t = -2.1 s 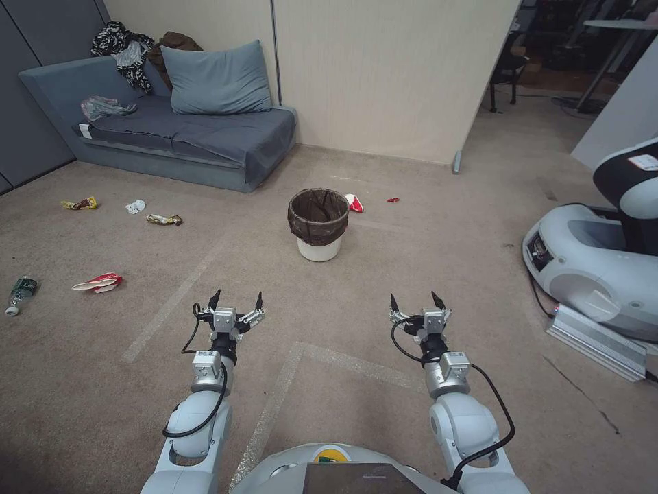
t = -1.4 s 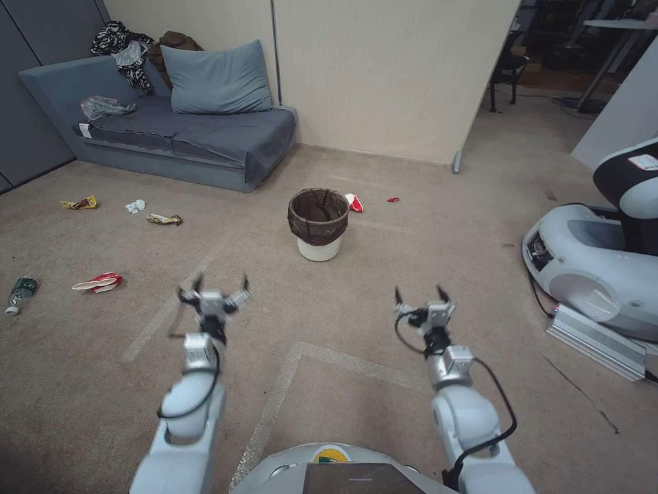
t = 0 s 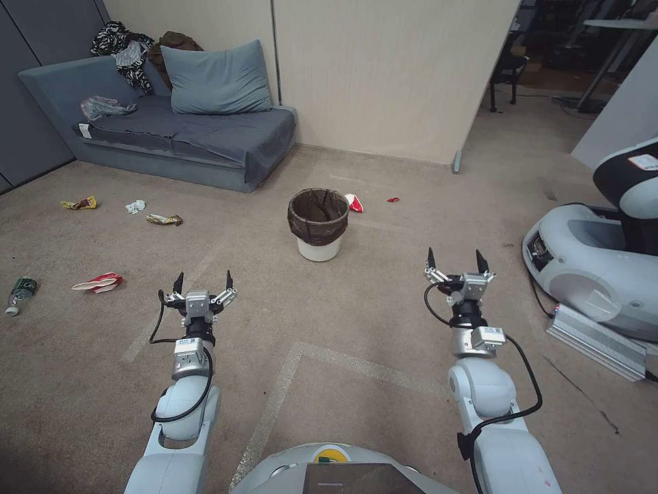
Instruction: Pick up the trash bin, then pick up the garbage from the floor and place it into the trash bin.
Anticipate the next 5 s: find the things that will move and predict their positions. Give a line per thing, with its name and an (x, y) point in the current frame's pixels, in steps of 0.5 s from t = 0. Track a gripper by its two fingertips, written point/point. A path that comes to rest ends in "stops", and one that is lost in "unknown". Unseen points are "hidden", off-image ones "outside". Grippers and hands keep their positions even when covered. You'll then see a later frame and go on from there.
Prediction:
white trash bin with dark liner: (318, 223) (318, 223) (318, 225) (318, 233) (318, 248) (319, 264) (319, 281) (320, 289) stops
crushed red paper cup: (354, 204) (354, 204) (354, 205) (354, 210) (355, 220) (357, 231) (359, 243) stops
robot's left gripper: (183, 271)/(229, 269) (184, 274)/(230, 272) (186, 276)/(231, 274) (186, 275)/(232, 273) (185, 274)/(231, 271) (184, 273)/(230, 270) (184, 272)/(230, 269) (190, 266)/(236, 266) (230, 258)/(271, 267) (263, 268)/(299, 280) (273, 275)/(309, 279)
robot's right gripper: (478, 248)/(432, 246) (475, 255)/(430, 252) (473, 254)/(428, 253) (476, 251)/(430, 250) (474, 251)/(428, 250) (473, 250)/(427, 249) (473, 250)/(427, 249) (469, 249)/(423, 250) (468, 250)/(423, 251) (463, 249)/(418, 251) (463, 250)/(418, 253)

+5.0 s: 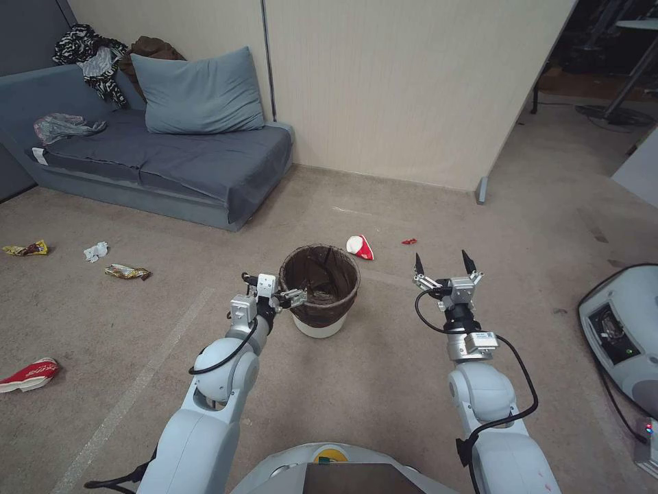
white trash bin with dark liner: (320, 289) (320, 289) (320, 289) (319, 289) (319, 289) (319, 289) (316, 286) (308, 288) (287, 280) (276, 288) (275, 299)
robot's left gripper: (273, 275)/(309, 279) (264, 275)/(298, 273) (257, 271)/(289, 266) (260, 280)/(291, 275) (265, 279)/(295, 275) (275, 277)/(290, 275) (282, 277)/(285, 276) (278, 277)/(279, 277) (258, 264)/(259, 263) (232, 278)/(233, 277) (233, 288)/(234, 287)
robot's right gripper: (463, 250)/(418, 253) (458, 254)/(414, 257) (457, 257)/(413, 260) (454, 258)/(411, 261) (452, 260)/(409, 263) (444, 263)/(402, 267) (446, 261)/(403, 265) (450, 258)/(407, 261) (454, 255)/(411, 257) (458, 254)/(414, 255) (462, 257)/(419, 258)

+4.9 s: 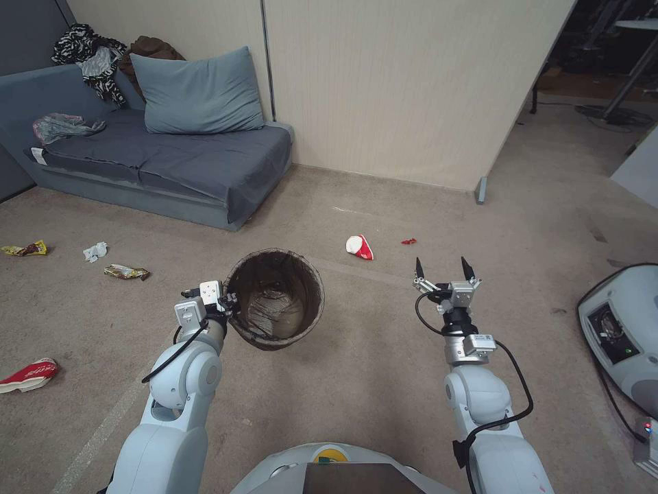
crushed red paper cup: (360, 248) (360, 251) (363, 267) (365, 282) (368, 298) (371, 312) (372, 318) stops
robot's right gripper: (462, 257)/(418, 257) (461, 257)/(418, 257) (462, 257)/(419, 257) (462, 256)/(418, 256) (462, 256)/(419, 256) (463, 253)/(419, 254) (462, 254)/(418, 254) (462, 253)/(418, 254) (462, 249)/(418, 251) (461, 247)/(418, 249) (442, 243)/(404, 247)

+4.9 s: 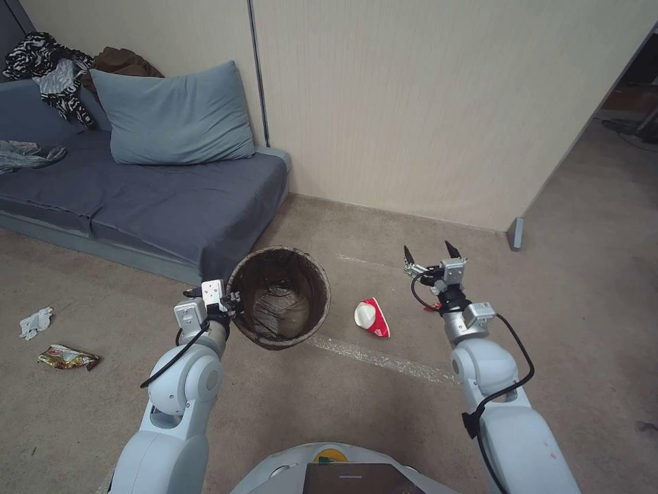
crushed red paper cup: (372, 318) (372, 318) (372, 318) (372, 318) (372, 318) (372, 318) (372, 318) (372, 318) (373, 318) (373, 317) (378, 294)
robot's right gripper: (445, 241)/(406, 245) (408, 270)/(378, 275) (396, 279)/(367, 285) (389, 291)/(362, 298) (382, 298)/(357, 305) (384, 295)/(358, 301) (382, 297)/(358, 303) (379, 297)/(355, 303) (372, 306)/(356, 310) (367, 309)/(361, 311) (372, 293)/(366, 294)

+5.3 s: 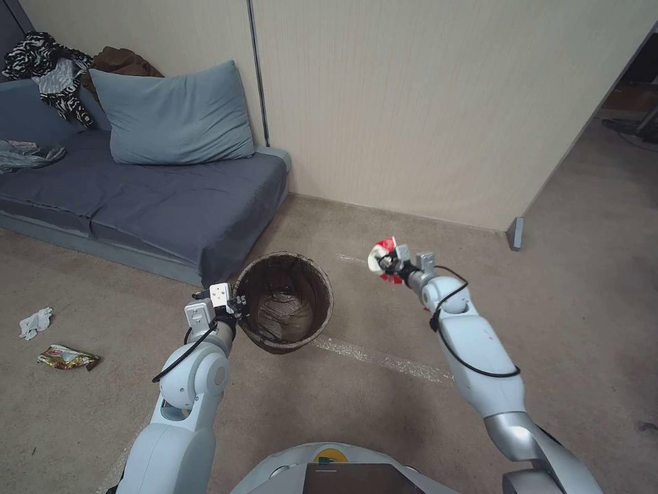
crushed red paper cup: (386, 260) (354, 210) (302, 234) (289, 263) (287, 288) (287, 312) (286, 319) stops
robot's right gripper: (383, 250)/(376, 252) (363, 192)/(356, 196) (292, 232)/(287, 241) (283, 261)/(278, 270) (280, 284)/(276, 293) (286, 278)/(273, 306) (307, 265)/(288, 303) (365, 249)/(339, 282) (425, 241)/(383, 252) (466, 257)/(420, 261) (497, 269)/(450, 268)

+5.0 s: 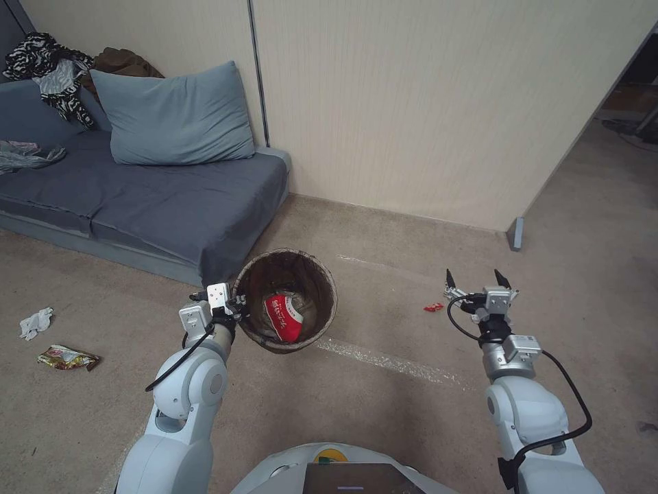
robot's right gripper: (497, 269)/(450, 268) (470, 278)/(431, 277) (433, 277)/(402, 274) (431, 285)/(402, 281) (437, 285)/(409, 280) (443, 289)/(415, 284) (447, 299)/(419, 294) (448, 302)/(420, 297) (448, 303)/(420, 299) (449, 303)/(421, 298) (447, 305)/(426, 302)

